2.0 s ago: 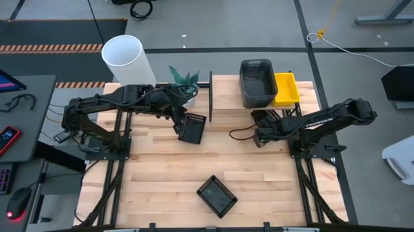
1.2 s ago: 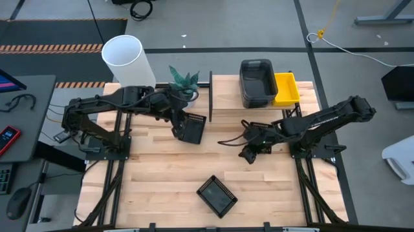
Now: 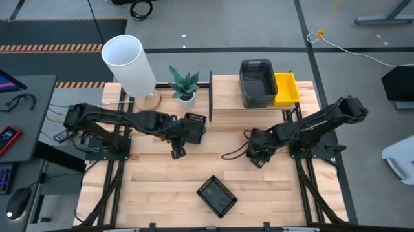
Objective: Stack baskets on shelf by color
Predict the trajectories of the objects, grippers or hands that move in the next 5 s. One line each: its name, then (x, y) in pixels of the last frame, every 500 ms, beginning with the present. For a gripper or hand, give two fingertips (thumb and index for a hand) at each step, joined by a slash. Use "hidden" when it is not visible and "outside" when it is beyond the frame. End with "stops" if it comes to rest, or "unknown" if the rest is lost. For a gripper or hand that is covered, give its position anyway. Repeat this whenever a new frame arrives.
small black perforated basket: (192, 128) (192, 128) (192, 128) (192, 128) (192, 128) (193, 131) (195, 134) (193, 134) (189, 130) (192, 129) (202, 130)
small black perforated basket: (260, 145) (259, 160) (260, 159) (260, 159) (260, 159) (260, 159) (260, 159) (260, 159) (258, 158) (244, 153) (224, 146)
robot's left gripper: (184, 138)/(185, 143) (188, 140)/(189, 145) (186, 138)/(186, 145) (187, 139)/(185, 145) (190, 138)/(189, 145) (189, 143)/(189, 144) (193, 150)/(193, 151) (186, 147)/(186, 147) (185, 143)/(184, 144) (187, 144)/(187, 145) (196, 144)/(196, 145)
robot's right gripper: (259, 158)/(263, 153) (251, 169)/(253, 165) (247, 145)/(250, 140) (245, 138)/(248, 133) (246, 139)/(249, 134) (248, 140)/(251, 135) (263, 158)/(267, 154) (273, 164)/(277, 160) (279, 169)/(282, 164) (254, 161)/(256, 157) (233, 154)/(235, 150)

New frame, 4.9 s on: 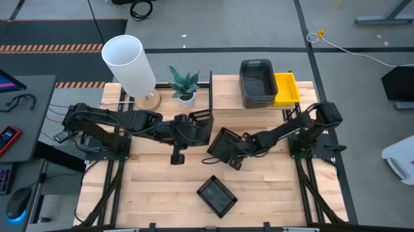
small black perforated basket: (200, 128) (211, 136) (225, 141) (223, 144) (223, 146) (223, 146) (223, 146) (223, 146) (223, 146) (223, 146) (218, 150)
small black perforated basket: (217, 197) (217, 197) (217, 197) (217, 197) (217, 197) (217, 197) (217, 197) (215, 190) (214, 172) (215, 142) (215, 147)
robot's left gripper: (195, 144)/(195, 144) (204, 149)/(204, 150) (221, 153)/(221, 154) (216, 156)/(216, 157) (213, 157)/(211, 165) (206, 181)/(205, 187) (206, 179)/(208, 187) (205, 182)/(206, 183) (216, 150)/(216, 150) (221, 124)/(221, 124) (226, 128)/(226, 128)
robot's right gripper: (232, 154)/(234, 151) (253, 155)/(254, 152) (260, 154)/(262, 151) (262, 155)/(264, 152) (262, 153)/(263, 150) (260, 150)/(262, 147) (259, 149)/(261, 146) (260, 151)/(261, 148) (260, 142)/(261, 140) (259, 139)/(261, 137) (258, 138)/(260, 135)

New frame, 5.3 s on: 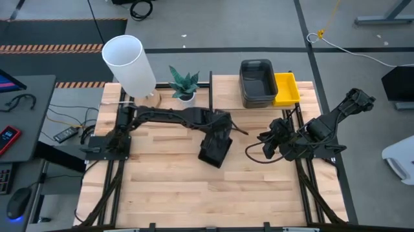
small black perforated basket: (215, 151) (210, 159) (210, 159) (210, 157) (210, 155) (211, 151) (216, 142) (222, 132) (221, 123) (220, 102) (221, 89)
small black perforated basket: (215, 152) (210, 160) (210, 160) (210, 158) (210, 156) (211, 152) (216, 142) (222, 133) (221, 124) (221, 103) (222, 89)
small black perforated basket: (215, 150) (210, 159) (210, 159) (210, 157) (210, 155) (211, 151) (216, 141) (222, 131) (221, 123) (220, 102) (220, 88)
robot's left gripper: (221, 133)/(221, 133) (218, 142)/(216, 147) (218, 136)/(217, 142) (216, 133)/(215, 138) (208, 167)/(207, 173) (211, 165)/(208, 176) (212, 164)/(212, 165) (226, 147)/(226, 147) (221, 141)/(221, 141) (218, 118)/(218, 119) (224, 101)/(224, 102)
robot's right gripper: (258, 137)/(259, 135) (257, 137)/(259, 135) (256, 138)/(258, 135) (256, 138)/(258, 136) (256, 138)/(258, 135) (256, 138)/(257, 136) (256, 139)/(257, 136) (260, 132)/(261, 129) (264, 123)/(265, 121) stops

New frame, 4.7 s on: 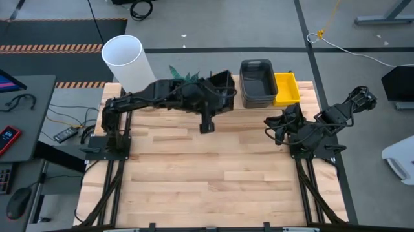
robot's left gripper: (220, 110)/(220, 111) (227, 100)/(227, 100) (224, 102)/(225, 104) (224, 100)/(226, 106) (231, 95)/(233, 104) (232, 103)/(233, 107) (226, 101)/(227, 102) (234, 101)/(234, 102) (241, 99)/(242, 99) (242, 104)/(242, 104) (231, 124)/(231, 124)
robot's right gripper: (264, 121)/(266, 119) (264, 121)/(266, 119) (264, 120)/(266, 118) (264, 120)/(266, 118) (269, 119)/(270, 118) (267, 125)/(267, 125) (267, 126)/(267, 126) (268, 125)/(268, 125) (268, 124)/(268, 124) (269, 123)/(269, 123) (264, 130)/(264, 130)

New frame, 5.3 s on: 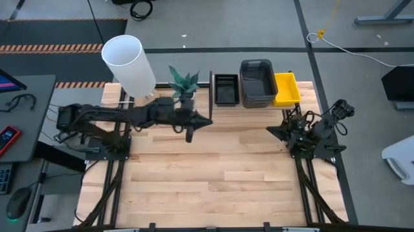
human hand: outside outside outside outside outside outside (3, 187)/(29, 175) (9, 189)/(28, 183) (14, 191)/(27, 191) stops
robot's left gripper: (214, 122)/(214, 122) (184, 120)/(184, 120) (169, 121)/(169, 121) (169, 121)/(169, 122) (169, 126)/(169, 127) stops

